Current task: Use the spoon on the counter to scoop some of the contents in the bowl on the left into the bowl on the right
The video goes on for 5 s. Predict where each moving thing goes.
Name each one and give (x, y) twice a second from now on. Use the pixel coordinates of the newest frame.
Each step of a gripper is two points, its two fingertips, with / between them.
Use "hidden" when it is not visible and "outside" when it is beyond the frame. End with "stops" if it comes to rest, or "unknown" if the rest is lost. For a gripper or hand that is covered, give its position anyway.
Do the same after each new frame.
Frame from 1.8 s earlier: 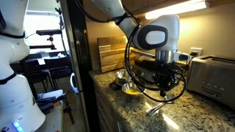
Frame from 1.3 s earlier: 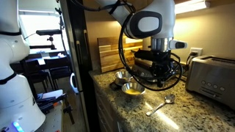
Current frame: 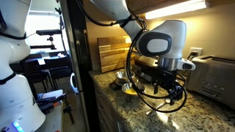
metal spoon: (162, 105) (162, 105) (162, 105) (162, 105) (162, 104) (161, 102) (162, 95) (161, 89) (160, 89) (154, 89) (145, 87)
gripper: (172, 104)/(156, 95) (173, 107)/(158, 97) (170, 110)/(157, 101) (168, 109)/(159, 103) (164, 105)/(163, 104) (164, 105)/(163, 104) (165, 97)/(164, 96) (163, 90)/(162, 90) (163, 90)/(162, 90) (159, 89)/(158, 89) (148, 86)/(147, 85)

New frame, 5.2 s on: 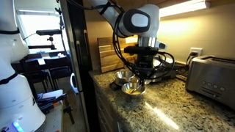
metal spoon: (141, 85) (136, 87) (135, 88) (134, 83) (135, 80) (139, 84) (138, 85) (136, 81) (137, 79) (141, 80) (141, 83)
gripper: (143, 86)/(142, 86) (136, 89)/(135, 89) (137, 90)/(135, 89) (137, 86)/(135, 86) (133, 83)/(132, 83) (140, 89)/(139, 89) (139, 92)/(138, 92) (136, 83)/(135, 83) (139, 82)/(137, 82) (143, 85)/(141, 86) (142, 88)/(141, 88)

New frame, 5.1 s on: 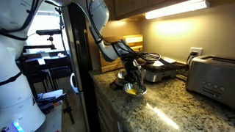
metal spoon: (141, 83) (140, 84) (139, 85) (139, 85) (139, 84) (141, 82) (141, 79) (140, 75) (134, 69) (129, 72) (128, 73)
gripper: (142, 88)/(141, 88) (141, 88)/(140, 88) (140, 87)/(139, 88) (140, 88)/(139, 88) (140, 88)/(139, 88) (142, 87)/(141, 87) (144, 85)/(142, 86) (141, 78)/(140, 79) (135, 72)/(134, 73) (129, 74)/(128, 74) (128, 74)/(127, 74)

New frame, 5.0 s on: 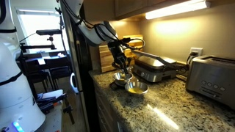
metal spoon: (128, 73) (128, 70) (128, 67) (128, 67) (128, 65) (128, 64) (128, 63) (129, 61) (133, 61) (142, 67) (150, 76)
gripper: (128, 74)/(127, 74) (130, 72)/(129, 73) (132, 68)/(131, 69) (133, 68)/(132, 68) (131, 65)/(130, 66) (128, 66)/(128, 67) (129, 65)/(128, 66) (131, 64)/(130, 64) (134, 64)/(133, 65) (141, 70)/(140, 70) (153, 76)/(152, 76)

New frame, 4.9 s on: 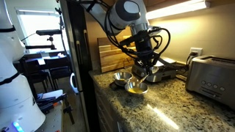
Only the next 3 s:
metal spoon: (149, 74) (156, 83) (161, 91) (162, 100) (162, 106) (161, 107) (160, 107)
gripper: (151, 75)/(150, 75) (161, 82)/(160, 82) (167, 92)/(166, 91) (169, 101)/(168, 101) (167, 105)/(166, 105) (162, 106)/(161, 106) (167, 102)/(158, 98)

